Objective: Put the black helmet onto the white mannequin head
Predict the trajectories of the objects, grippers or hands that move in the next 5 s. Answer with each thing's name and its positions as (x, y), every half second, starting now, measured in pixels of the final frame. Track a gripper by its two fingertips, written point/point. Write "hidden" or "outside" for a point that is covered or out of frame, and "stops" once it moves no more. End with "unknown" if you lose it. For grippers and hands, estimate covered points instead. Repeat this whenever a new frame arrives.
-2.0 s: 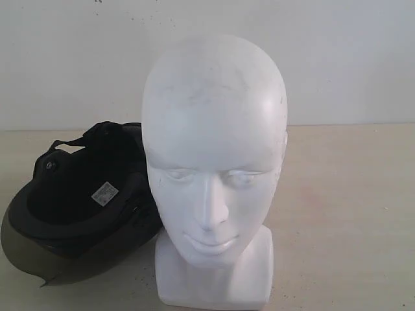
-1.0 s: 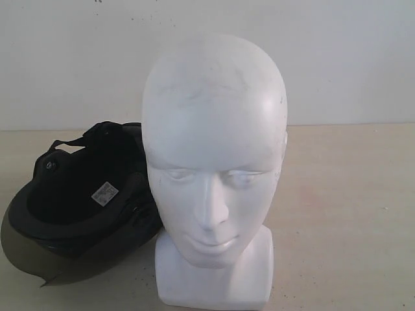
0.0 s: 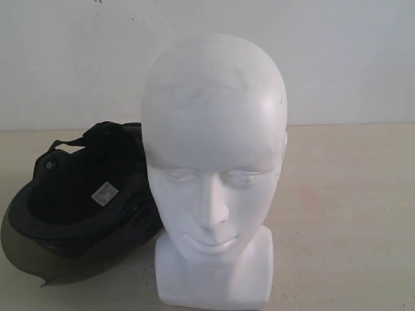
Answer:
black helmet with tinted visor: (87, 201) (87, 201) (87, 201) (87, 201) (87, 201) (87, 201) (86, 201) (80, 204) (57, 214) (37, 196) (26, 167)
left gripper: outside (55, 202)/(68, 249) (97, 209)/(105, 253) (110, 211)/(118, 246) (118, 213)/(132, 249) (126, 218)/(142, 252) (130, 220)/(142, 251) (124, 201)/(131, 222) (80, 203)/(86, 220) (45, 214)/(49, 230) outside

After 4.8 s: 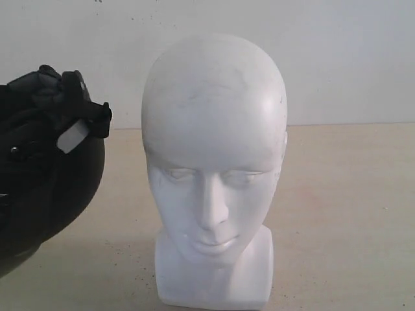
black helmet with tinted visor: (26, 167) hidden hidden hidden hidden hidden hidden (243, 6) (237, 5) (241, 5) (271, 12)

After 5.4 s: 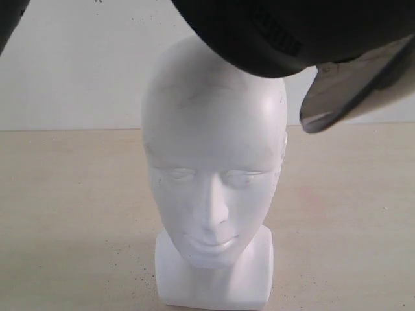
black helmet with tinted visor: (305, 19) (311, 32) (303, 45) (300, 58) (295, 63) (288, 63) (279, 66) (272, 66) (269, 64) (268, 63) (265, 60)

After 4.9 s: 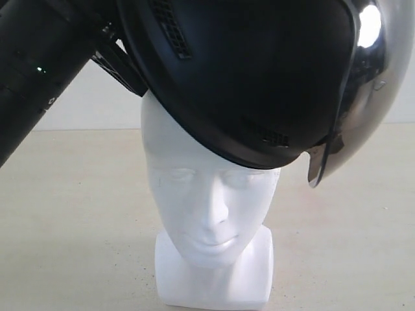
black helmet with tinted visor: (266, 61) (263, 57) (259, 54) (254, 60) (243, 94) (236, 106) stops
left gripper: outside outside outside (141, 0)/(146, 13) (141, 27)/(135, 49) (105, 91)/(105, 105) outside outside outside outside outside

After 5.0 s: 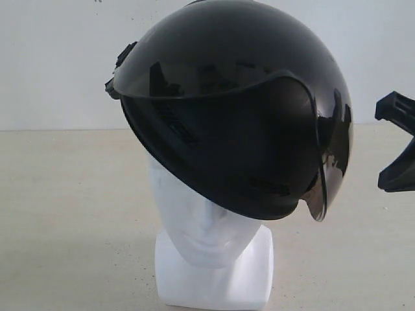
black helmet with tinted visor: (235, 107) (235, 107) (235, 107) (235, 107) (235, 107) (231, 101) (227, 94) (221, 74) (211, 68) (207, 65) (206, 64)
left gripper: outside (96, 5)/(89, 23) (109, 49)/(104, 68) (119, 45)/(115, 62) (129, 42)/(126, 57) (128, 50)/(125, 64) (124, 62)/(120, 75) (102, 76)/(96, 90) (88, 72)/(80, 88) (60, 17)/(54, 36) (119, 11)/(114, 27)
right gripper: (380, 175)/(379, 187) (346, 150)/(347, 163) (347, 126)/(348, 144) (347, 126)/(348, 144) (347, 126)/(348, 144) (343, 119)/(344, 136) (338, 109)/(339, 127) (331, 71)/(333, 90) (324, 67)/(325, 87) (317, 12)/(320, 23) (289, 7)/(293, 20)

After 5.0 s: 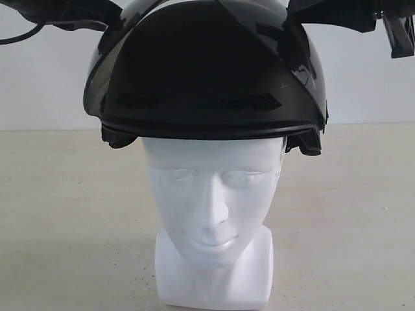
black helmet with tinted visor: (206, 64) (211, 70) (206, 76) (202, 81) (199, 86) (200, 87) (204, 90) (211, 101) (216, 128) (216, 130) (210, 132)
left gripper: (124, 11)/(119, 27) (126, 37)/(120, 53) (110, 53)/(104, 70) (102, 44)/(96, 61) (100, 23)/(94, 39) (133, 5)/(129, 16) (137, 21)/(130, 38) (128, 46)/(122, 63) (118, 79)/(112, 95) (114, 128)/(107, 146) (113, 124)/(105, 143)
right gripper: (287, 8)/(291, 20) (286, 9)/(290, 21) (289, 12)/(291, 27) (292, 23)/(294, 40) (295, 37)/(298, 55) (295, 40)/(298, 58) (298, 42)/(301, 60) (301, 57)/(304, 76) (287, 99)/(292, 122) (290, 123)/(296, 145) (292, 126)/(296, 147)

